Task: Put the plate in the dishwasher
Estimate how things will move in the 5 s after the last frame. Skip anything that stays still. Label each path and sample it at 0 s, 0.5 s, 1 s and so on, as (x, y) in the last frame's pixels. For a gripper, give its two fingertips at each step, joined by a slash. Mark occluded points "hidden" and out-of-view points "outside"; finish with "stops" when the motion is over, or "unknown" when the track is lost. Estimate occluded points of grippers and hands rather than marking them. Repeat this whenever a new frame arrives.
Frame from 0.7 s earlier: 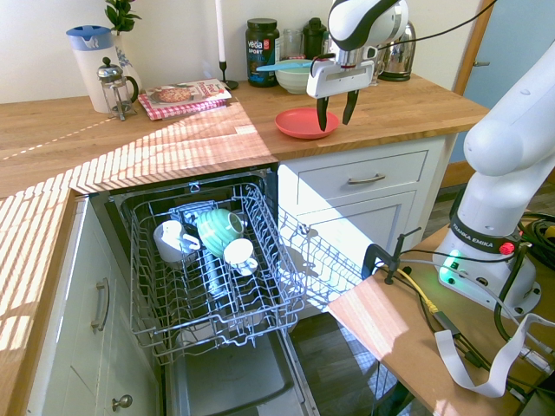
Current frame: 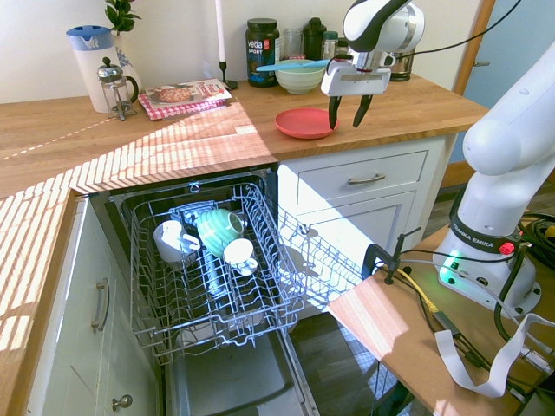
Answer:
red plate: (307, 123) (307, 123) (307, 123) (307, 123) (307, 123) (307, 122) (310, 124) (260, 145) (209, 166) (210, 196) (191, 259)
robot gripper with black fingers: (332, 129)/(355, 127) (326, 125)/(348, 127) (321, 122)/(341, 128) (323, 122)/(338, 128) (328, 124)/(337, 128) (332, 127)/(335, 128) (332, 114)/(335, 113) (273, 118)/(275, 117) (213, 123)/(215, 121) (199, 175)/(201, 173) (172, 252)/(173, 250)

